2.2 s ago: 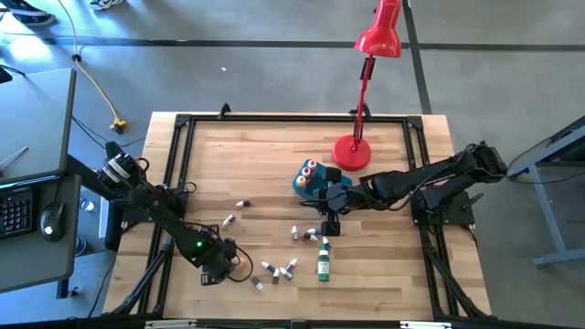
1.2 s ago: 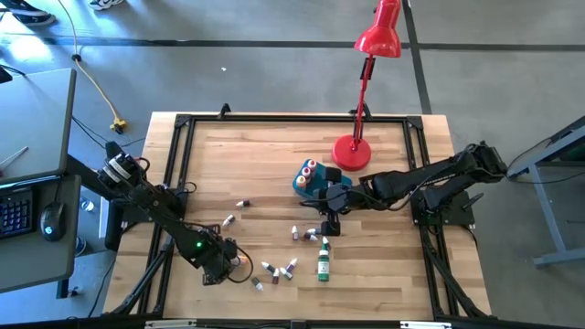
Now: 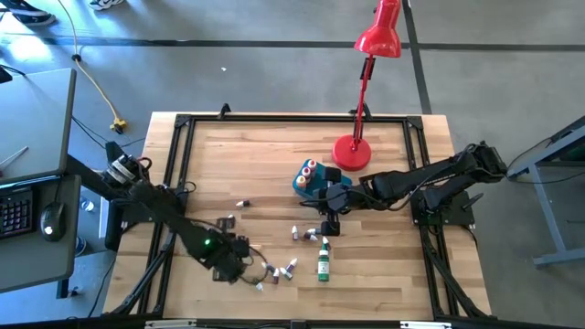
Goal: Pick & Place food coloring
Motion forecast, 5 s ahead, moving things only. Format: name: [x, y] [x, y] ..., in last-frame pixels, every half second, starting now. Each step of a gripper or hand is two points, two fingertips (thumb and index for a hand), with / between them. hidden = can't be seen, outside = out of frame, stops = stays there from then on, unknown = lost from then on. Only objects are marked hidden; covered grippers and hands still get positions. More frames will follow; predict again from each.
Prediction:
orange food coloring bottle: [246, 259] [271, 222] [285, 205] [293, 208] [298, 207] hidden hidden [306, 202] [311, 191] [320, 183] [329, 183]
robot's left gripper: [235, 243]/[235, 250] [254, 214]/[253, 221] [265, 202]/[265, 209] [277, 203]/[277, 210] [284, 203]/[284, 210] [290, 202]/[290, 209] [291, 202]/[291, 209] [290, 198]/[291, 209] [270, 175]/[272, 185] [272, 162]/[275, 171] [290, 173]/[291, 181]
robot's right gripper: [308, 203]/[308, 202] [307, 204]/[307, 197] [305, 206]/[305, 199] [299, 213]/[298, 201] [297, 213]/[296, 200] [302, 212]/[302, 199] [302, 209]/[301, 201] [306, 209]/[306, 201] [312, 200]/[314, 192] [337, 177]/[342, 170] [334, 186]/[338, 177]

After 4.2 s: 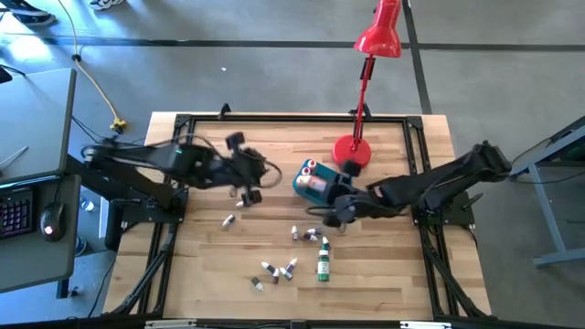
orange food coloring bottle: [314, 184] [324, 183] [333, 183] [339, 184] [344, 186] [337, 183] [321, 186] [328, 187] [328, 188] stops
robot's left gripper: [266, 159]/[269, 169] [285, 167]/[287, 176] [301, 177]/[302, 186] [325, 174]/[326, 187] [326, 174]/[325, 194] [324, 172]/[323, 193] [325, 172]/[324, 193] [320, 170]/[319, 191] [319, 175]/[317, 197] [327, 180]/[325, 197] [330, 184]/[328, 198]
robot's right gripper: [320, 188]/[323, 180] [339, 177]/[345, 170] [335, 195]/[337, 186] [334, 191]/[335, 182] [339, 192]/[340, 182] [334, 193]/[333, 182] [317, 192]/[317, 182] [324, 192]/[325, 181] stops

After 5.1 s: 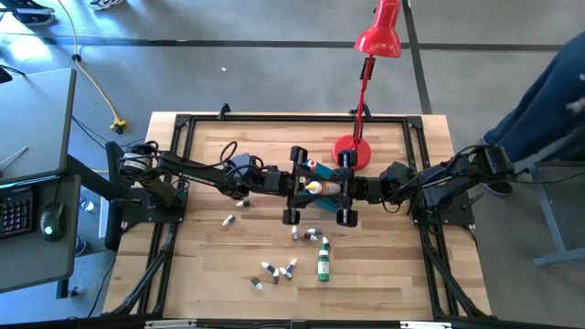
orange food coloring bottle: [324, 188] [324, 187] [324, 185] [323, 184] [319, 182] [319, 182] [324, 186] [329, 189] [330, 191] [332, 192] [334, 194]
robot's left gripper: [330, 184]/[328, 197] [331, 183]/[330, 195] [337, 179]/[338, 189] [331, 177]/[335, 185] [322, 172]/[328, 178] [324, 176]/[330, 181] [331, 179]/[337, 185] [333, 181]/[339, 187] [340, 182]/[345, 188] stops
robot's right gripper: [321, 191]/[321, 180] [315, 197]/[315, 180] [349, 179]/[355, 166] [365, 174]/[371, 161] [364, 177]/[369, 164] [364, 179]/[369, 165] [364, 181]/[368, 167] stops

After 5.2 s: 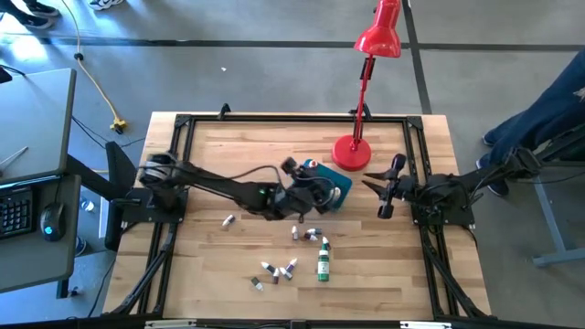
orange food coloring bottle: [335, 195] [335, 195] [335, 195] [335, 195] [335, 195] [334, 194] [333, 193] [332, 192] [331, 187] [328, 171] [322, 171]
robot's left gripper: [322, 167]/[330, 176] [290, 146]/[293, 149] [283, 140]/[287, 143] [279, 137]/[282, 140] stops
robot's right gripper: [362, 180]/[364, 174] [351, 187]/[351, 187] [338, 199]/[338, 199] [342, 203]/[342, 203] [341, 206]/[341, 206] [338, 199]/[342, 191] [334, 194]/[338, 184] [332, 192]/[335, 184] [329, 186]/[332, 180] [327, 170]/[330, 165] [321, 171]/[324, 165]

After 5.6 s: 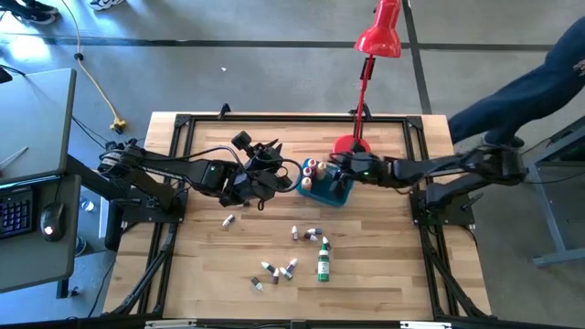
human hand: outside outside outside outside outside outside outside outside outside [524, 26]/[513, 33] [517, 18]/[506, 23]
robot's left gripper: [278, 139]/[281, 142] [283, 149]/[285, 152] [282, 155]/[285, 159] [290, 180]/[292, 184] [291, 185]/[292, 189] stops
robot's right gripper: [324, 169]/[328, 162] [331, 225]/[332, 218] [320, 256]/[320, 248] [320, 255]/[319, 247] [320, 254]/[319, 246] [320, 253]/[319, 244] [320, 253]/[319, 244] [319, 252]/[319, 243] [316, 240]/[317, 232] [317, 233]/[318, 226] [324, 247]/[326, 240]

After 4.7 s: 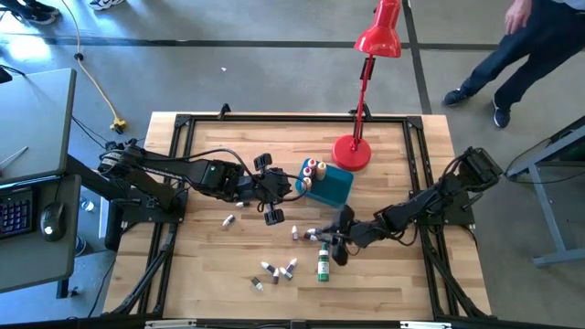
human hand: [524, 26]/[513, 33] [512, 13]/[502, 16] [517, 17]/[505, 23] [513, 16]/[500, 21] [513, 17]/[500, 23] [513, 17]/[500, 23] [513, 16]/[499, 23] [510, 17]/[496, 24] [509, 18]/[496, 25] [512, 18]/[499, 25] outside
robot's left gripper: [291, 186]/[292, 190] [291, 186]/[292, 190] [292, 185]/[293, 189] [286, 186]/[286, 190] [280, 186]/[281, 190] [265, 179]/[267, 183] stops
robot's right gripper: [318, 239]/[319, 232] [326, 250]/[328, 243] [329, 250]/[334, 246] [322, 256]/[328, 253] [322, 250]/[327, 246] [322, 255]/[326, 248] [319, 281]/[322, 274] [322, 271]/[323, 263] stops

